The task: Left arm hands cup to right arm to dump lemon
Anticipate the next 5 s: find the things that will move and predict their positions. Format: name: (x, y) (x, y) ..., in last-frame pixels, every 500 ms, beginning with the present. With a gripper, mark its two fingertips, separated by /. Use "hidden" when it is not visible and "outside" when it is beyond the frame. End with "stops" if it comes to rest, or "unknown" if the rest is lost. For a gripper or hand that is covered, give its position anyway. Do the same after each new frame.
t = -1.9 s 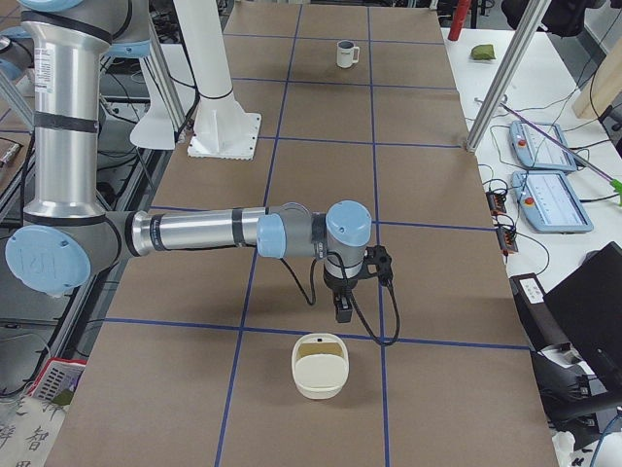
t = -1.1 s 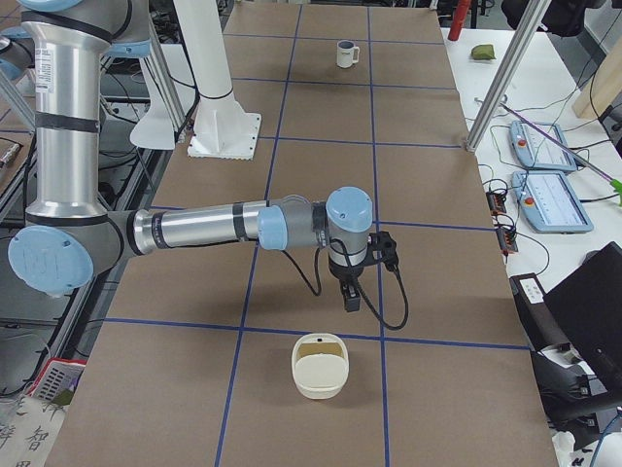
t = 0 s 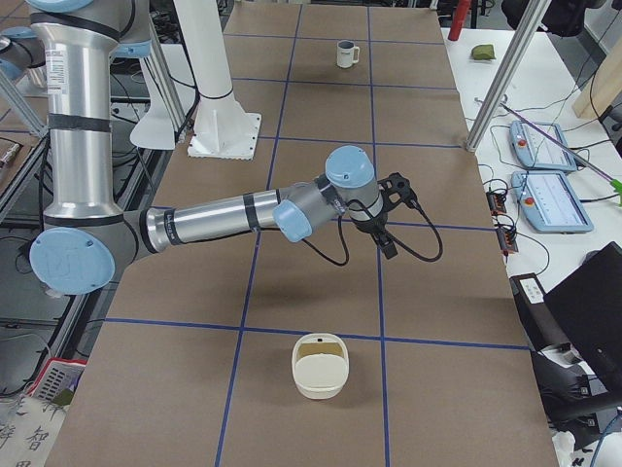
white mug: (347, 54) (347, 54) (347, 54) (346, 53) (345, 51) (351, 44) (364, 34) (383, 30) (393, 33) (395, 43) (397, 53)
robot's left gripper: outside/(367, 5) (359, 28)/(357, 35) (351, 37)/(349, 45) (350, 43)/(348, 48) (348, 44)/(348, 45) (348, 35)/(348, 36) (362, 24)/(362, 25) (381, 20)/(381, 20) (389, 22)/(390, 22) (395, 33)/(395, 33) (395, 42)/(396, 42)
robot's right gripper: (372, 228)/(389, 254) (372, 208)/(387, 234) (373, 206)/(387, 232) (373, 207)/(388, 232) (373, 207)/(388, 232) (377, 199)/(394, 223) (390, 161)/(411, 179) (397, 134)/(419, 144) (392, 100)/(412, 106) (382, 79)/(401, 84) (381, 71)/(399, 74)

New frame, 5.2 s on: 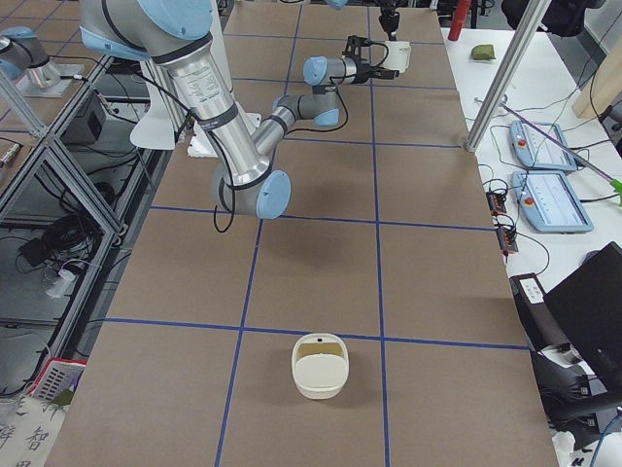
white mug: (398, 56) (394, 60) (391, 63) (391, 63) (391, 62) (390, 63) (388, 65) (385, 66) (384, 68) (383, 71) (389, 77)
robot's left gripper: (393, 45)/(394, 45) (389, 52)/(389, 52) (387, 53)/(387, 53) (386, 53)/(387, 53) (387, 52)/(387, 52) (385, 53)/(385, 53) (383, 54)/(384, 54) (382, 56)/(382, 56) (380, 56)/(381, 56) (379, 57)/(380, 57) (379, 52)/(385, 51)

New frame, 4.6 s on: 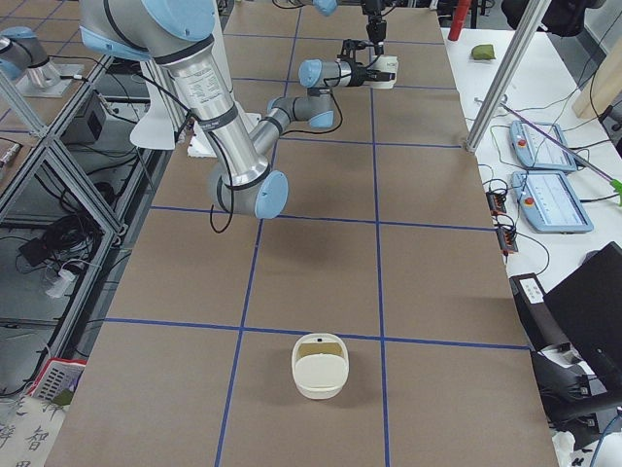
white mug: (383, 72) (391, 78) (398, 84) (405, 99) (408, 123) (390, 144) (365, 198) (342, 247) (325, 284) (322, 293) (320, 300)
yellow-green lemon: hidden hidden hidden hidden hidden hidden hidden (337, 248) (318, 283) hidden hidden
robot's left gripper: (379, 57)/(380, 57) (380, 48)/(386, 48) (388, 37)/(390, 40) (393, 23)/(388, 31) (391, 11)/(385, 21) stops
robot's right gripper: (378, 75)/(394, 77) (379, 77)/(393, 83) (389, 82)/(402, 92) (404, 100)/(416, 112) (400, 123)/(411, 139) (381, 145)/(390, 164) (361, 182)/(368, 207) (340, 239)/(344, 269) (324, 267)/(325, 299) (323, 273)/(321, 303) (320, 290)/(317, 315)

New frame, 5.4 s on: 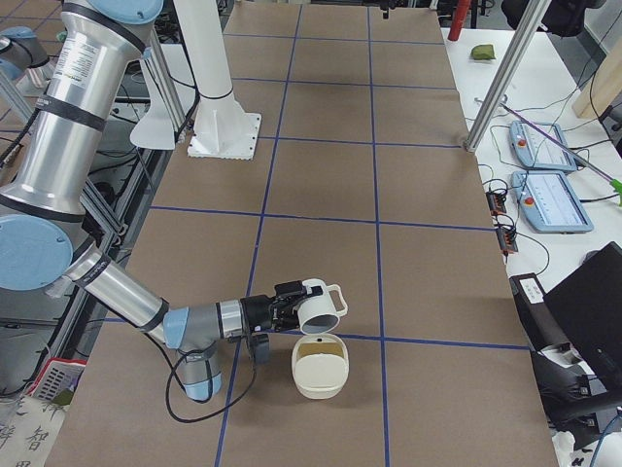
white mug: (318, 306) (312, 309) (305, 312) (301, 313) (305, 308) (307, 308) (307, 309) (304, 308) (302, 307) (301, 300) (308, 290)
robot's right gripper: (324, 291)/(320, 312) (314, 295)/(311, 308) (305, 305)/(304, 308) (309, 306)/(308, 302) (313, 303)/(310, 296) (314, 305)/(311, 294) (315, 310)/(311, 294) (314, 310)/(311, 295) (309, 304)/(306, 296) (308, 296)/(306, 294) (300, 272)/(302, 289)

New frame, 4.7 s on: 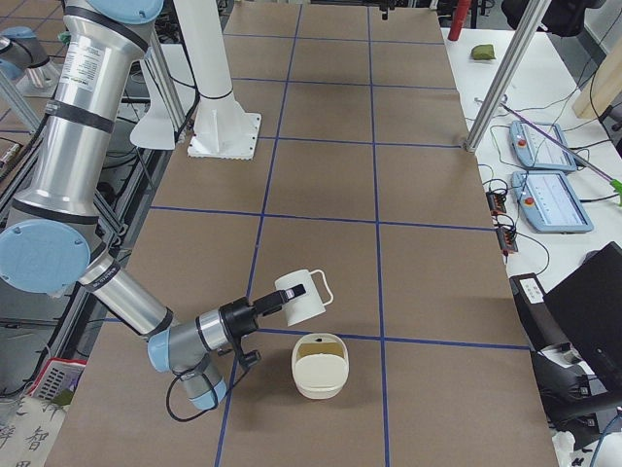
white mug: (301, 297) (314, 283) (326, 270) (338, 257) (386, 235) (399, 203) (404, 168) (409, 139) (412, 125) (414, 110) (407, 100)
robot's left gripper: (391, 14)/(384, 22) (391, 14)/(384, 23) (391, 14)/(384, 23) (390, 14)/(384, 23) (390, 15)/(383, 23) (387, 19)/(383, 27) (384, 35)/(383, 40) (384, 43)/(387, 46) (396, 53)/(402, 55) (402, 63)/(411, 66) (401, 72)/(412, 73)
robot's right gripper: (306, 285)/(305, 291) (294, 263)/(299, 287) (300, 258)/(309, 289) (330, 250)/(343, 277) (381, 231)/(399, 254) (409, 204)/(427, 223) (406, 169)/(420, 183) (405, 135)/(416, 146) (413, 113)/(423, 122) (412, 109)/(422, 116) (402, 105)/(414, 107)

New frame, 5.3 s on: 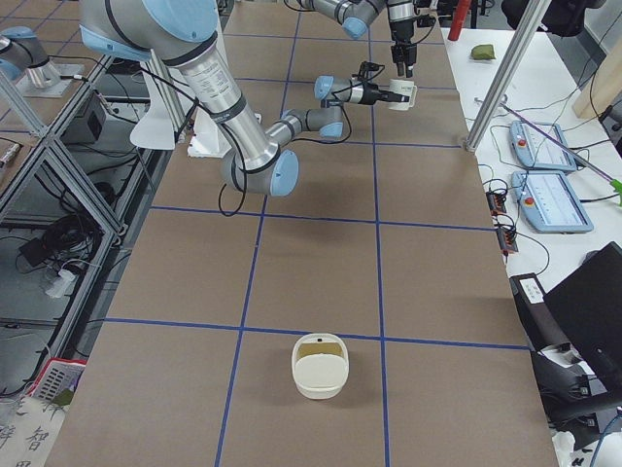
robot's right gripper: (398, 98)/(409, 101) (396, 93)/(407, 97) (397, 94)/(407, 98) (397, 94)/(407, 97) (397, 94)/(407, 98) (397, 94)/(407, 98) (397, 94)/(407, 97) (392, 96)/(404, 101) (382, 99)/(394, 103) (366, 98)/(377, 102) (372, 90)/(383, 95)

